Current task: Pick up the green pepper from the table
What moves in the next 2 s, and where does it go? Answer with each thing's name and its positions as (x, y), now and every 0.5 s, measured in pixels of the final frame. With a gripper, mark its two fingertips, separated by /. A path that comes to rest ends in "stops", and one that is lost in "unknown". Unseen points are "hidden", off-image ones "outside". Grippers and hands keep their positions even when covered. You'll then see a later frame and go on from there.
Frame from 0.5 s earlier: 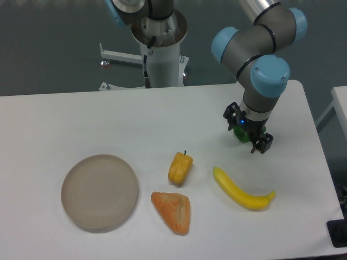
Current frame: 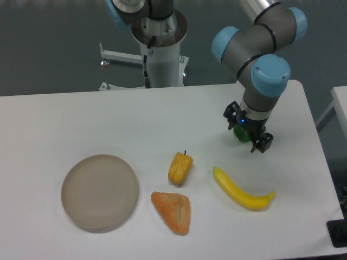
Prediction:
gripper: (253, 149)/(232, 129) (264, 144)/(248, 120) (263, 138)/(252, 114) (254, 139)/(245, 115) (250, 127)/(246, 120)

